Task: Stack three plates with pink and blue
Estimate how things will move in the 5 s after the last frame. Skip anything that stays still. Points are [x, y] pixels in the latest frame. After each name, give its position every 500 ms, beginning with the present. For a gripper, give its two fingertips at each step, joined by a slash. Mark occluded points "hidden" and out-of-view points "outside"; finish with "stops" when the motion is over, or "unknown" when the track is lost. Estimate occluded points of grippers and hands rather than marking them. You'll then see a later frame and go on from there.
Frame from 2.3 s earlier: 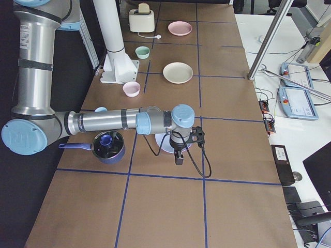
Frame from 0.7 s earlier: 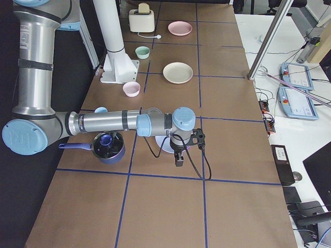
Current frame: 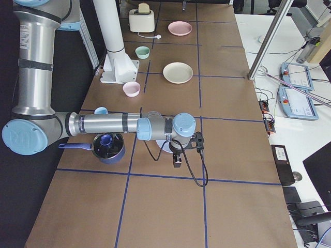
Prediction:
pink plate: [180, 28] [180, 28] [181, 28] [183, 30] [184, 32] [180, 48] [175, 64] [177, 71] stops
right gripper (far arm): [184, 10]/[184, 8] [181, 18]/[181, 16] [180, 24]/[180, 21] [182, 24]/[182, 22] [184, 26]/[184, 24] [180, 40]/[180, 38] [176, 55]/[176, 53] [176, 57]/[176, 54] [177, 54]/[177, 51] [177, 52]/[177, 49] [178, 51]/[178, 48]

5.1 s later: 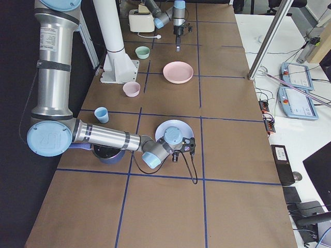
light blue plate: [174, 136] [178, 114] [181, 92] [179, 69] [176, 68] stops
left gripper (near arm): [175, 162]/[175, 158] [177, 136]/[177, 132] [180, 110]/[180, 107] [177, 82]/[177, 79] [173, 79]/[173, 76] [175, 83]/[175, 80] [181, 109]/[181, 106] [187, 136]/[187, 133] [187, 157]/[186, 153] [187, 171]/[185, 168] [188, 170]/[186, 167]
right gripper (far arm): [178, 51]/[178, 48] [178, 45]/[178, 42] [177, 39]/[177, 37] [178, 37]/[178, 34] [178, 37]/[178, 34] [179, 36]/[179, 34] [183, 29]/[183, 26] [186, 21]/[186, 19] outside outside outside

